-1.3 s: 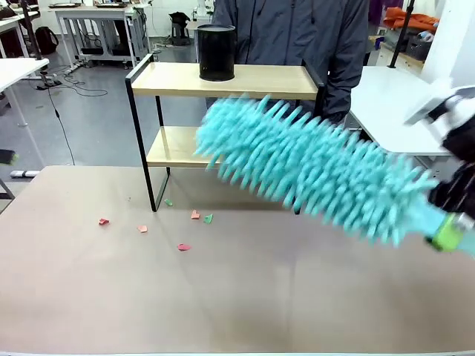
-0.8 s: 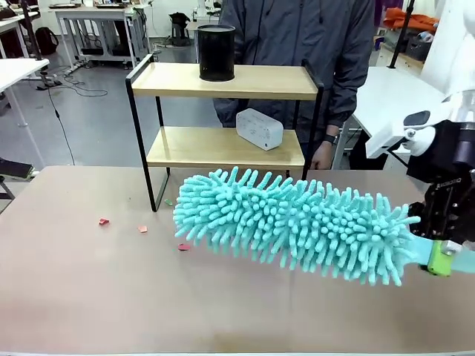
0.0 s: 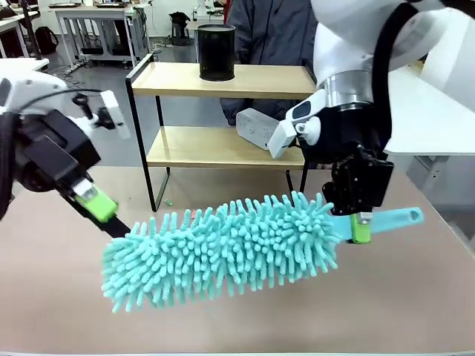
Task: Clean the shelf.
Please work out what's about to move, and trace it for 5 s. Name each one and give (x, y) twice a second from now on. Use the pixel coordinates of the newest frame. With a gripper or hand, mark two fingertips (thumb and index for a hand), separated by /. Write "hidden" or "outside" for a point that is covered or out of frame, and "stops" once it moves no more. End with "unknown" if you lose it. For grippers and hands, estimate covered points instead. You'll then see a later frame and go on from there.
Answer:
turquoise microfiber duster: (243, 248) (235, 242) (234, 241) (235, 242) (236, 243) (235, 243) (227, 233) (175, 198) (78, 142) (14, 78) (27, 95)
robot's left gripper: (110, 217)/(132, 239) (147, 252)/(157, 263) (157, 265)/(165, 274) (161, 277)/(167, 281) (166, 283)/(168, 284) (166, 283)/(167, 284) (163, 276)/(165, 277) (107, 251)/(112, 254) outside outside (35, 117)/(39, 125)
robot's right gripper: (356, 245)/(361, 244) (345, 237)/(350, 236) (344, 236)/(349, 235) (344, 236)/(349, 235) (344, 236)/(349, 235) (344, 236)/(349, 235) (334, 227)/(365, 220) (375, 198)/(411, 189) (418, 180)/(468, 162) (413, 174)/(456, 153) (413, 178)/(456, 158)

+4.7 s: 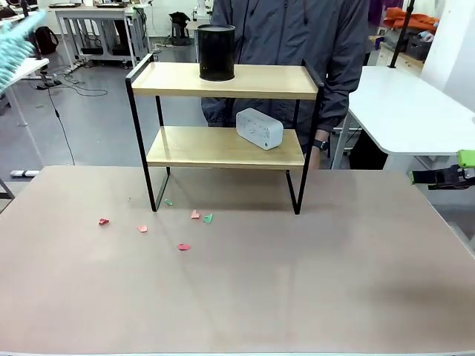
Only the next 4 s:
turquoise microfiber duster: (0, 65) (45, 115) (61, 131) (61, 128) (68, 110) (78, 79) (146, 46) (198, 24) (201, 22)
human hand on the left: outside (121, 113)/(125, 124) (107, 108)/(102, 111) (98, 104)/(88, 102) (106, 97)/(98, 99) (118, 88)/(115, 94) outside outside outside
human hand on the right: (305, 168)/(307, 179) (303, 168)/(306, 178) outside outside outside outside outside (291, 148)/(292, 160) (289, 147)/(290, 159)
robot's left gripper: outside (58, 132)/(61, 139) (63, 135)/(65, 142) (62, 134)/(65, 141) (52, 122)/(65, 153) (40, 110)/(58, 147) (38, 147)/(58, 195) (82, 187)/(91, 227) (81, 189)/(90, 228)
robot's right gripper: (412, 178)/(456, 158) (413, 178)/(456, 158) (413, 178)/(456, 158) (413, 178)/(456, 158) (413, 178)/(456, 158) (413, 178)/(456, 158) (397, 167)/(421, 141) (362, 202)/(372, 169) (364, 207)/(372, 172)

